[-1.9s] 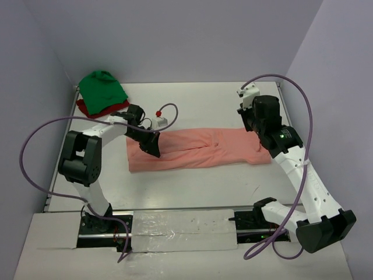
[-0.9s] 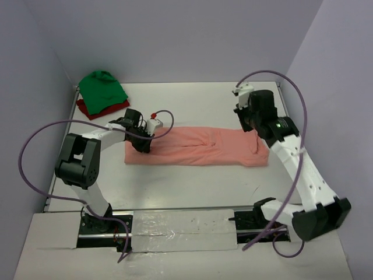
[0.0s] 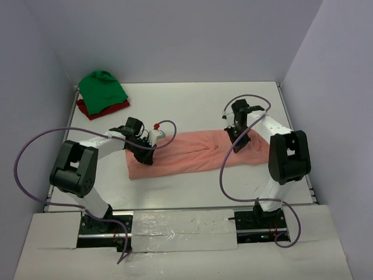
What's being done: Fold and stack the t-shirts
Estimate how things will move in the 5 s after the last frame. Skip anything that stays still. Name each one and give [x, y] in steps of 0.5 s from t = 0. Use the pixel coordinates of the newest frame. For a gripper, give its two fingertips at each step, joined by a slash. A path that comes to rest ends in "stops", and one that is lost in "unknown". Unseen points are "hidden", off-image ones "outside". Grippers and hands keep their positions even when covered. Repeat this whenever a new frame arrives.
salmon pink t-shirt: [196, 153] [195, 154] [194, 154] [194, 154] [194, 154] [194, 154] [186, 151] [168, 143] [163, 140] stops
robot's left gripper: [152, 164]/[152, 164] [146, 171]/[146, 171] [150, 162]/[150, 162] [135, 159]/[135, 159] [122, 129]/[138, 137] [110, 117]/[128, 123] [100, 119]/[117, 123] [95, 121]/[113, 125] [100, 127]/[117, 133] [115, 149]/[115, 149] [125, 172]/[125, 172]
robot's right gripper: [235, 152]/[235, 152] [232, 143]/[232, 143] [220, 127]/[220, 127] [233, 105]/[241, 102] [239, 136]/[239, 136] [238, 157]/[238, 157] [233, 152]/[233, 152] [201, 119]/[201, 119] [187, 118]/[190, 116] [175, 109]/[180, 105] [217, 89]/[224, 86]

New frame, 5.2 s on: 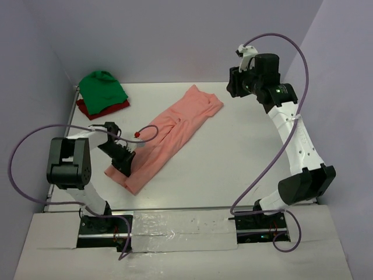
salmon pink t-shirt: [164, 139] [178, 139] [195, 137] [196, 136] [195, 136] [193, 135] [192, 136] [189, 137] [183, 137] stops
robot's left gripper: [130, 176]/[130, 176] [154, 181]/[154, 181] [198, 178]/[198, 178] [203, 155]/[204, 163] [204, 102]/[210, 107] [186, 98]/[192, 100] [176, 103]/[182, 105] [167, 105]/[172, 105] [166, 103]/[177, 106] [145, 88]/[158, 93] [107, 126]/[120, 130]
robot's right gripper: [227, 88]/[234, 85] [240, 81]/[249, 79] [246, 84]/[256, 82] [237, 103]/[251, 99] [248, 104]/[266, 99] [249, 106]/[266, 101] [250, 106]/[267, 101] [249, 108]/[266, 103] [233, 119]/[247, 114] [204, 152]/[212, 143] [193, 177]/[195, 172]

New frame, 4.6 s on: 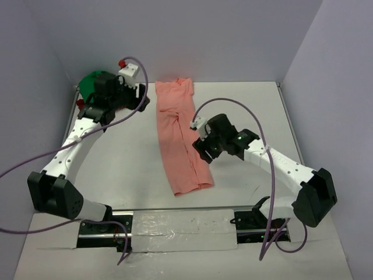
robot's left gripper: [137, 94]/[150, 100] [105, 128]/[118, 132] [103, 132]/[115, 135] [102, 132]/[114, 135] [104, 132]/[116, 135] [104, 132]/[116, 135] [105, 133]/[116, 136] stops
robot's right gripper: [201, 157]/[209, 147] [193, 179]/[195, 175] [192, 181]/[193, 178] [197, 183]/[198, 180] [199, 182]/[200, 178] [201, 180]/[201, 180] [197, 178]/[197, 178] [185, 173]/[185, 173] [195, 174]/[195, 174] [195, 161]/[195, 161] [190, 172]/[190, 172]

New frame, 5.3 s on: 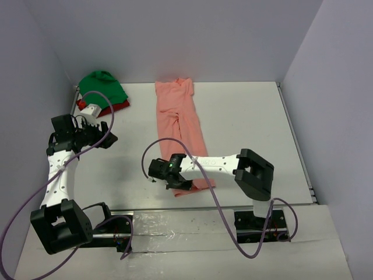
salmon pink t-shirt: [182, 137] [182, 139] [182, 139] [182, 139] [182, 139] [182, 139] [182, 139] [184, 151] [184, 156] [183, 147] [182, 141]
robot's right gripper: [191, 184]/[191, 184] [180, 192]/[181, 184] [175, 165]/[180, 151] [198, 181]/[201, 167] [195, 201]/[193, 186] [194, 202]/[192, 188] [188, 185]/[187, 176] [191, 188]/[191, 188] [189, 201]/[189, 201] [189, 165]/[189, 165] [180, 145]/[180, 145]

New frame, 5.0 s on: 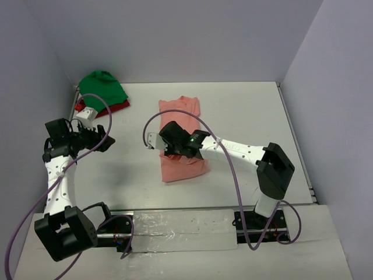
robot's right gripper: [180, 144]/[180, 144] [182, 141]/[182, 141] [178, 136]/[178, 136] [180, 131]/[184, 121] [190, 103]/[198, 96] [181, 126]/[181, 126] [178, 161]/[178, 161] [179, 157]/[179, 157] [188, 143]/[188, 143] [196, 127]/[196, 127] [205, 124]/[205, 124]

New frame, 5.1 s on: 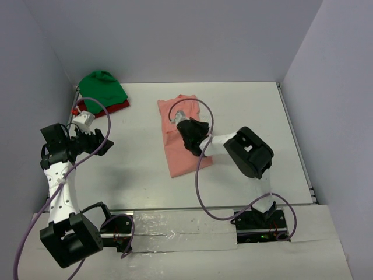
salmon pink t-shirt: [184, 136] [184, 136] [184, 136] [184, 136] [184, 136] [184, 139] [185, 149] [180, 160] [175, 157] [173, 154] [172, 153]
robot's right gripper: [207, 123]/[207, 123] [218, 108]/[222, 105] [200, 153]/[203, 143] [201, 176]/[199, 162] [194, 174]/[191, 161] [192, 159]/[192, 159] [190, 173]/[190, 173] [184, 171]/[184, 171] [175, 143]/[175, 143] [170, 121]/[173, 108] [181, 95]/[189, 89]

